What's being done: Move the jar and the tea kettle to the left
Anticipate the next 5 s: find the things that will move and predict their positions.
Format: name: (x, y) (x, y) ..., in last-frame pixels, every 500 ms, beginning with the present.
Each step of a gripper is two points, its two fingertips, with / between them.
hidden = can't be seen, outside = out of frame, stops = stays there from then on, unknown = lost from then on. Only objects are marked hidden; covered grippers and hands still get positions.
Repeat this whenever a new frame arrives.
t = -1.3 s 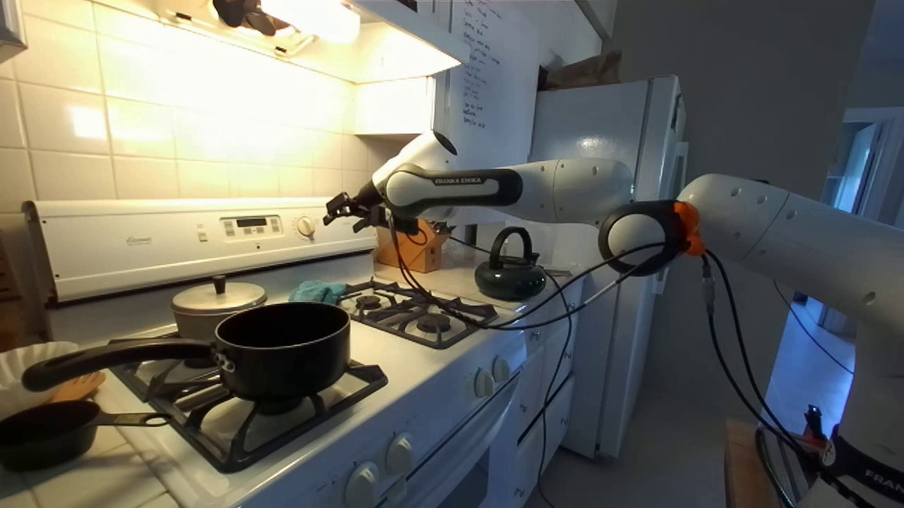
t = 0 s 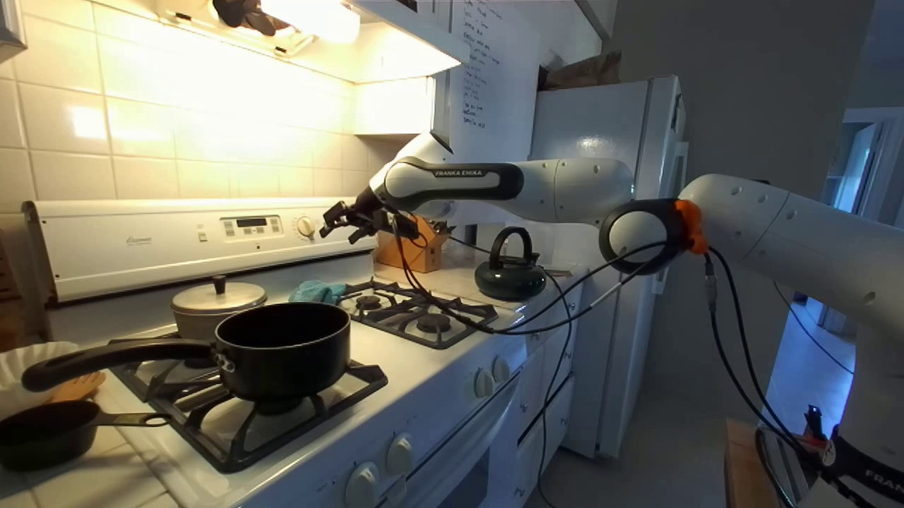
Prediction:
gripper: (351, 241)/(324, 236) (303, 241)/(275, 239) (251, 231)/(225, 232) (236, 238)/(213, 242) (65, 253)/(34, 275) outside outside outside outside outside outside

